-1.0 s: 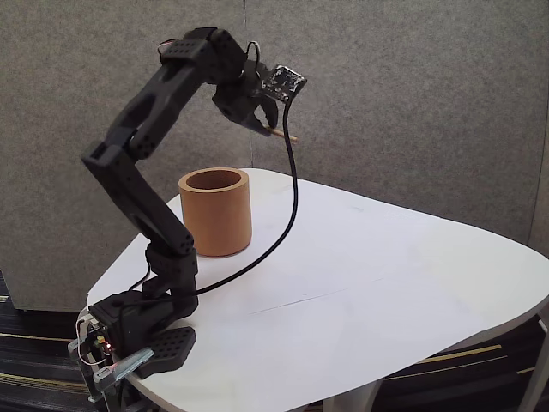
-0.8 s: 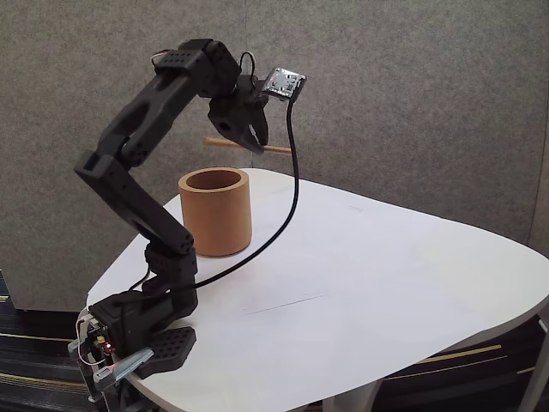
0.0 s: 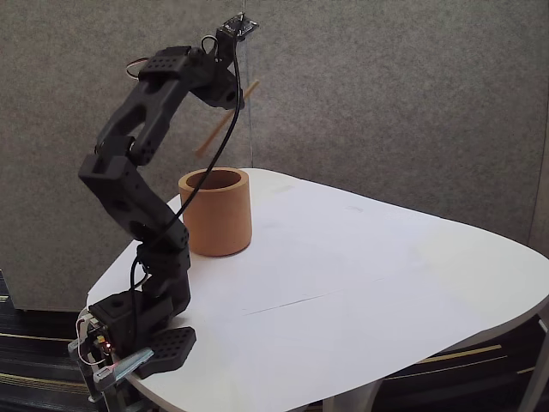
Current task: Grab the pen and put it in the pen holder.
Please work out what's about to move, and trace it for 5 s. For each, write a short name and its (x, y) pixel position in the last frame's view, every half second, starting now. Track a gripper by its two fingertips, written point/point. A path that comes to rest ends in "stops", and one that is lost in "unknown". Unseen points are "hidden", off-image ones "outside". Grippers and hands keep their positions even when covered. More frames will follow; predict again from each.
wooden pen: (227, 118) (210, 129) (200, 143) (206, 158) (218, 172) (225, 181) (223, 191) (220, 197) stops
black robot gripper: (243, 106)/(238, 100) (218, 118)/(212, 115) (205, 134)/(198, 133) (210, 150)/(203, 148) (223, 165)/(216, 163) (230, 174)/(223, 172) (230, 175)/(214, 172) (231, 135)/(203, 129) (254, 144)/(232, 118) (256, 200)/(259, 154) (245, 246)/(262, 196)

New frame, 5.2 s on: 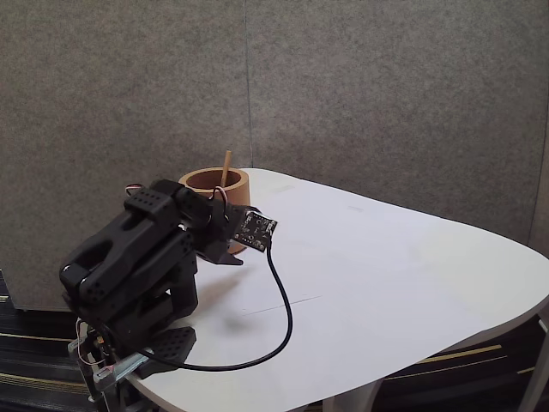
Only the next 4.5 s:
black robot gripper: (243, 263)/(261, 213) (238, 271)/(253, 226) stops

